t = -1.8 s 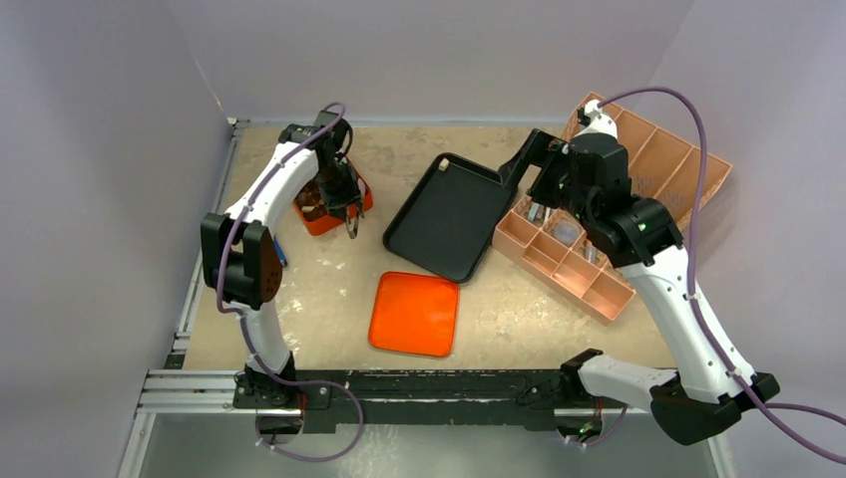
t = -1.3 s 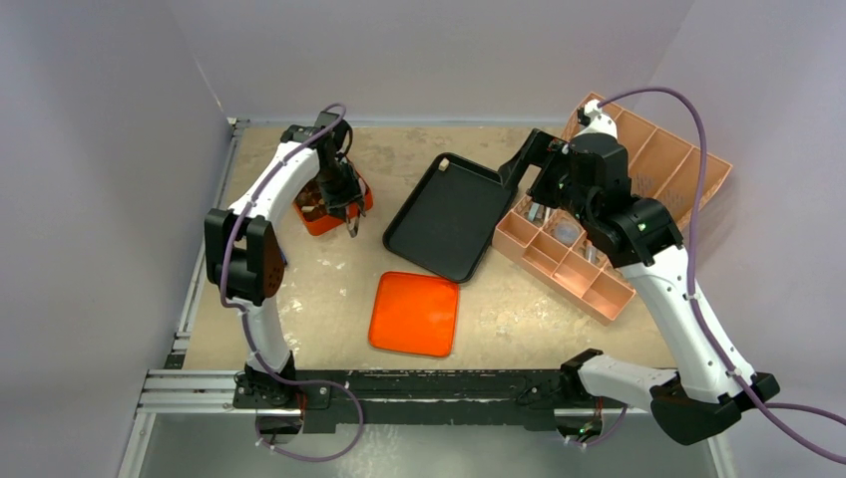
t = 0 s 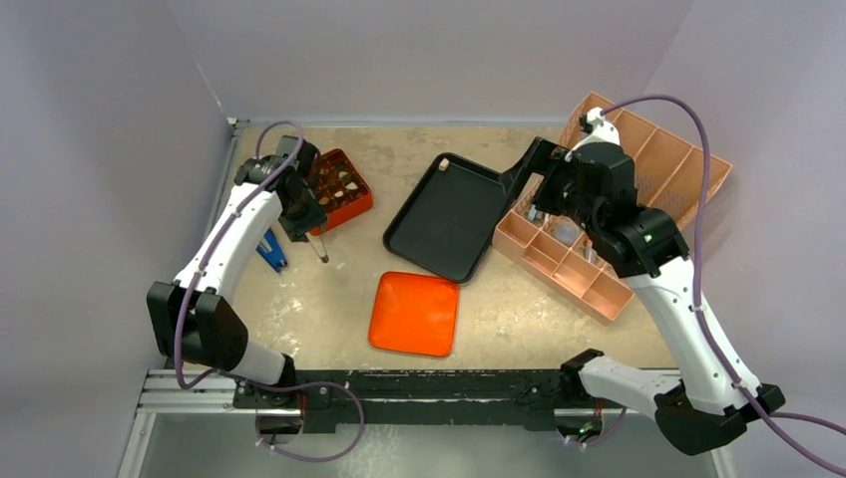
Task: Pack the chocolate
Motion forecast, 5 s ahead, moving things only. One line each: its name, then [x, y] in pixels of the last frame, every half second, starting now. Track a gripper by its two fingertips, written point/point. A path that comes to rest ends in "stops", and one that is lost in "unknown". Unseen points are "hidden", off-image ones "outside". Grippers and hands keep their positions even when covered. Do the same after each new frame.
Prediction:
orange square lid: [414, 314] [414, 314] [414, 314] [414, 314] [414, 314] [414, 314] [414, 314] [414, 317] [407, 304] [409, 231] [401, 194]
thin pale tongs: [316, 240] [316, 260] [319, 273] stops
robot's left gripper: [307, 238]/[319, 230] [305, 265]/[317, 258] [310, 280]/[324, 271] [308, 280]/[330, 266] [311, 239]/[336, 225] [317, 235]/[342, 224] [317, 241]/[341, 231] [315, 239]/[339, 229] [309, 204]/[329, 199] [335, 182]/[356, 208] [389, 221]/[390, 252]
robot's right gripper: [504, 175]/[544, 188] [505, 175]/[545, 188] [503, 176]/[544, 188] [497, 179]/[538, 190] [459, 227]/[480, 225] [444, 279]/[451, 279] [458, 302]/[463, 302] [456, 304]/[457, 304] [450, 288]/[450, 288] [457, 215]/[457, 215] [450, 192]/[450, 192]

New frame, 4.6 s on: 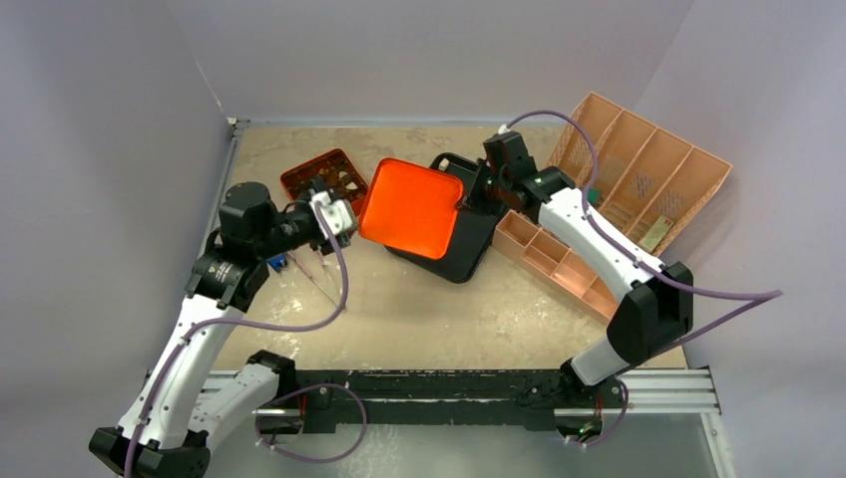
orange square lid: [411, 209] [398, 189] [391, 190] [384, 191] [377, 187] [350, 158] [348, 124] [360, 108] [362, 111] [341, 127] [314, 147]
robot's left gripper: [347, 192]/[361, 223] [393, 224]/[392, 253] [399, 216]/[396, 240] [398, 210]/[397, 222] [387, 205]/[388, 211] [341, 143]/[347, 146] [317, 99]/[320, 97] [328, 93]/[329, 91] [326, 100]/[328, 98] [259, 135]/[280, 111] [244, 151]/[263, 130]
robot's right gripper: [457, 206]/[457, 206] [447, 190]/[447, 190] [439, 186]/[439, 186] [433, 189]/[433, 189] [436, 175]/[446, 183] [436, 154]/[454, 153] [412, 143]/[425, 149] [403, 114]/[413, 124] [408, 115]/[409, 116] [389, 119]/[390, 120] [340, 154]/[342, 155]

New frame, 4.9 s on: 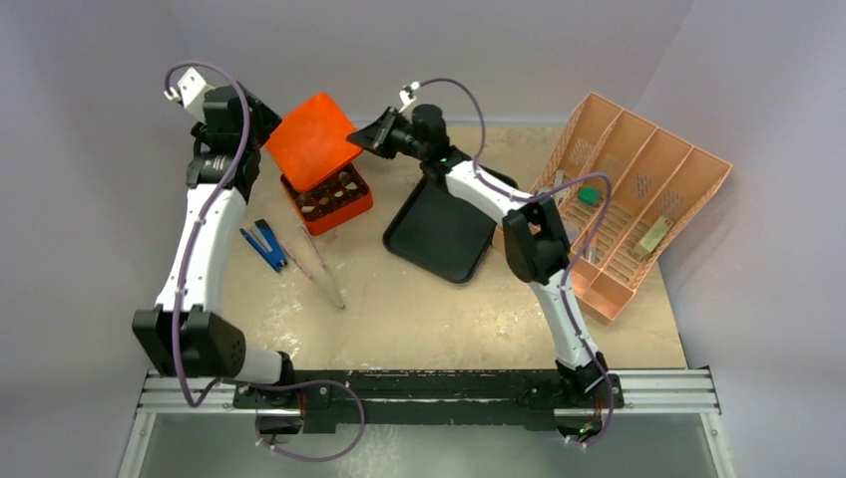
orange square lid: [313, 141] [317, 163] [320, 177] [324, 179] [326, 181] [328, 183] [330, 184] stops
robot's left gripper: [240, 136]/[263, 112] [253, 186]/[264, 172] [274, 190]/[283, 179] [286, 191]/[293, 183] [287, 190]/[292, 185] [288, 191]/[293, 186] [289, 191]/[295, 185] [291, 192]/[296, 187] [294, 193]/[301, 185] [298, 191]/[307, 181] [297, 174]/[299, 172]
robot's right gripper: [350, 140]/[351, 141] [347, 171]/[349, 172] [349, 172]/[351, 173] [356, 173]/[358, 174] [359, 176]/[361, 178] [360, 175]/[371, 181] [369, 170]/[392, 177] [363, 186]/[377, 189] [369, 187]/[379, 188] stops

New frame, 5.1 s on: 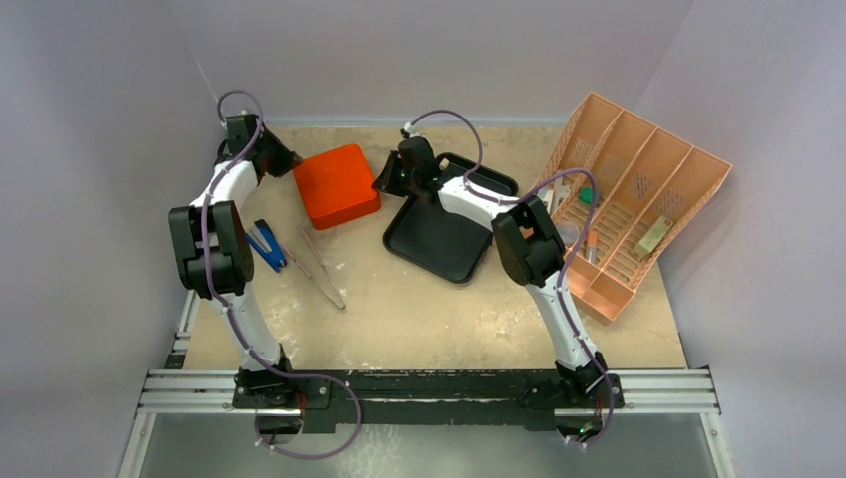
robot's left gripper: [301, 159]/[302, 158] [337, 148]/[337, 147] [351, 133]/[352, 132] [349, 147]/[350, 146] [334, 147]/[335, 146] [301, 148]/[302, 147] [308, 151]/[309, 150] [348, 132]/[350, 132] [347, 146]/[348, 145] [346, 132]/[347, 131] [348, 143]/[350, 141]
robot's right gripper: [375, 188]/[378, 189] [374, 188]/[377, 188] [374, 188]/[377, 189] [375, 188]/[379, 188] [375, 176]/[382, 176] [362, 148]/[362, 148] [371, 161]/[371, 161] [393, 161]/[393, 161] [396, 165]/[396, 165] [397, 170]/[397, 170] [394, 173]/[395, 173]

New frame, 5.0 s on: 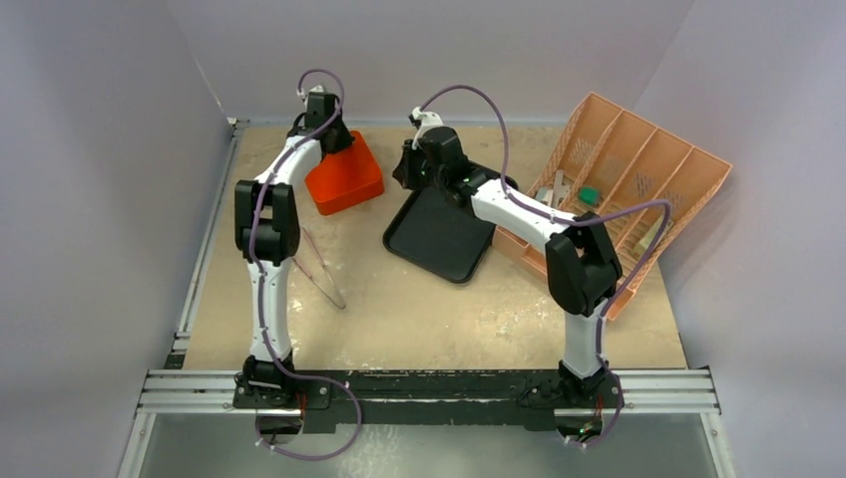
orange square lid: [344, 169] [340, 168] [342, 169] [333, 186] [330, 193] [332, 194] [332, 193] [332, 193] [341, 195] [345, 197] [349, 202]
orange chocolate box: [344, 174] [340, 173] [342, 174] [333, 191] [330, 198] [332, 199] [332, 199] [332, 198] [341, 201] [345, 202] [349, 207]
robot's left gripper: [348, 143]/[350, 142] [277, 151]/[290, 141] [299, 176]/[309, 168] [302, 169]/[311, 163] [297, 146]/[301, 143] [349, 154]/[350, 153] [267, 184]/[279, 174] [289, 190]/[296, 183] [300, 182]/[305, 176] [287, 180]/[300, 168] [308, 196]/[315, 190]
robot's right gripper: [394, 173]/[395, 173] [361, 161]/[385, 159] [364, 173]/[375, 172] [345, 218]/[360, 213] [380, 184]/[413, 179] [393, 205]/[426, 200] [366, 167]/[396, 167] [369, 173]/[373, 173] [371, 172]/[377, 173] [372, 169]/[401, 174] [380, 179]/[390, 181]

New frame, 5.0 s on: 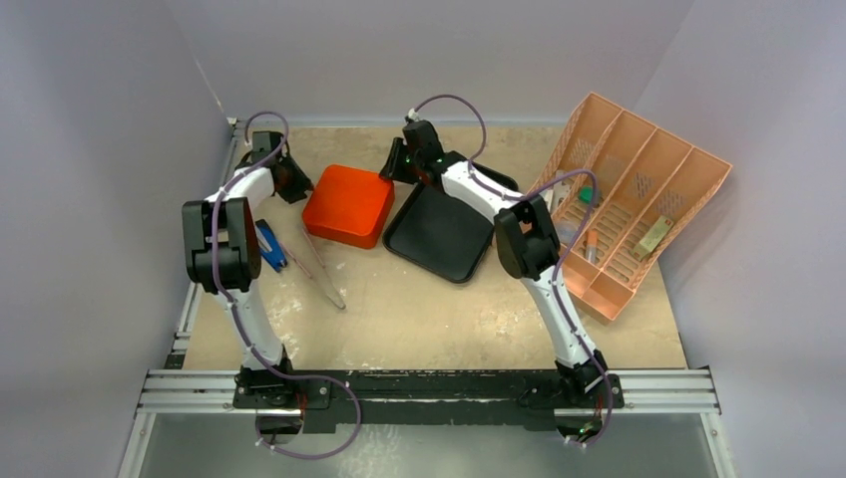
orange square lid: [349, 202] [349, 224] [349, 224] [349, 224] [344, 213] [352, 204] stops
orange chocolate box: [349, 207] [349, 230] [349, 230] [349, 230] [344, 218] [352, 211] stops
robot's right gripper: [381, 178]/[389, 179] [375, 189]/[381, 190] [388, 164]/[415, 168] [378, 207]/[406, 214] [374, 203]/[384, 206] [379, 187]/[389, 190] [394, 163]/[394, 163] [373, 178]/[392, 175] [371, 190]/[388, 191] stops

